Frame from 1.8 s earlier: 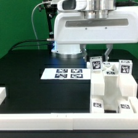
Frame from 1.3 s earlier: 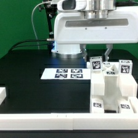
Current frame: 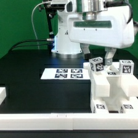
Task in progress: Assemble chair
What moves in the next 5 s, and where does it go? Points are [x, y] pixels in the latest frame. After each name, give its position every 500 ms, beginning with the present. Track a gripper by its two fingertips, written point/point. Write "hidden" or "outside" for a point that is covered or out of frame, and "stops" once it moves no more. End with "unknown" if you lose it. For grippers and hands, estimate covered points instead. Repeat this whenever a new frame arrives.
white chair assembly: [113, 88] [113, 88] [113, 88] [113, 88] [113, 88] [113, 88] [113, 88] [113, 88] [112, 88] [109, 88] [109, 87]
white tagged cube nut: [97, 65] [97, 65] [97, 65] [99, 65] [98, 66] [98, 66] [98, 66] [98, 65] [97, 63] [99, 61] [99, 61]
gripper: [90, 61]/[104, 64] [86, 61]/[111, 62] [86, 64]/[113, 63] [94, 64]/[105, 64] [95, 64]/[104, 65] [96, 63]/[101, 66] [93, 63]/[110, 68] [89, 65]/[114, 66] [92, 66]/[109, 66] [100, 66]/[101, 66] [102, 63]/[102, 63]

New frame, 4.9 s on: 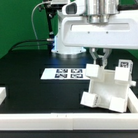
white chair assembly: [108, 88] [109, 86] [110, 85] [110, 85] [112, 88] [112, 89] [112, 89] [111, 88] [110, 86] stops
white tagged cube nut: [99, 61] [99, 61] [99, 61] [99, 61] [98, 62] [98, 62] [98, 62] [96, 62] [95, 63] stops
gripper: [101, 65]/[101, 65] [98, 55]/[110, 55] [85, 57]/[111, 57] [95, 62]/[121, 63] [98, 67]/[127, 68] [100, 69]/[128, 70] [100, 69]/[128, 70] [100, 69]/[128, 69] [97, 65]/[125, 65] [97, 57]/[127, 57] [101, 61]/[132, 61]

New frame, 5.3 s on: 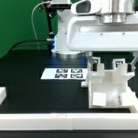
white chair assembly: [110, 86] [107, 83] [106, 82] [106, 82] [106, 82] [106, 82] [106, 82] [107, 82] [107, 85] [107, 87] [107, 87]
white tagged cube nut: [94, 63] [94, 61] [94, 60] [94, 60] [94, 60] [95, 60] [95, 60] [94, 60] [94, 61] [93, 63] [93, 64]
gripper: [98, 70]/[127, 71] [95, 74]/[123, 75] [94, 59]/[123, 59] [96, 48]/[126, 47] [95, 58]/[123, 57] [96, 62]/[123, 62] [98, 54]/[126, 54] [95, 59]/[122, 59] [95, 64]/[122, 64] [97, 77]/[125, 79] [97, 79]/[126, 80]

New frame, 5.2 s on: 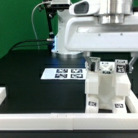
white chair assembly: [107, 87] [107, 87] [107, 87] [107, 87] [106, 87] [107, 87] [109, 87] [111, 87] stops
white tagged cube nut: [93, 64] [93, 64] [93, 64] [93, 64] [92, 64] [92, 65] [94, 65] [96, 66] stops
gripper: [97, 74]/[126, 75] [85, 49]/[115, 48] [79, 54]/[106, 54] [79, 64]/[104, 66] [86, 65]/[98, 66] [88, 65]/[95, 68] [94, 66]/[96, 69] [91, 64]/[105, 68] [86, 66]/[110, 67] [88, 67]/[105, 67] [92, 67]/[101, 68]

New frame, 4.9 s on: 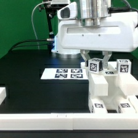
white tagged cube nut: [96, 66] [99, 67] [98, 67] [98, 67] [98, 67] [97, 67] [98, 67] [98, 67] [98, 67] [98, 67] [97, 67]
gripper: [92, 67]/[102, 68] [97, 67]/[100, 69] [94, 67]/[104, 70] [90, 68]/[112, 70] [86, 68]/[109, 67] [92, 68]/[103, 68] [95, 67]/[102, 69] [96, 67]/[105, 72] [89, 67]/[112, 70] [83, 70]/[110, 69] [90, 70]/[102, 70]

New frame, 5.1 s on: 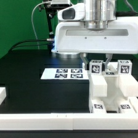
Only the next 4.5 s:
gripper: [91, 70]/[102, 70] [95, 69]/[102, 71] [97, 69]/[98, 72] [95, 68]/[101, 73] [90, 68]/[111, 72] [92, 69]/[107, 71] [95, 69]/[102, 71] [100, 69]/[100, 72] [101, 69]/[99, 72] [101, 67]/[101, 73]

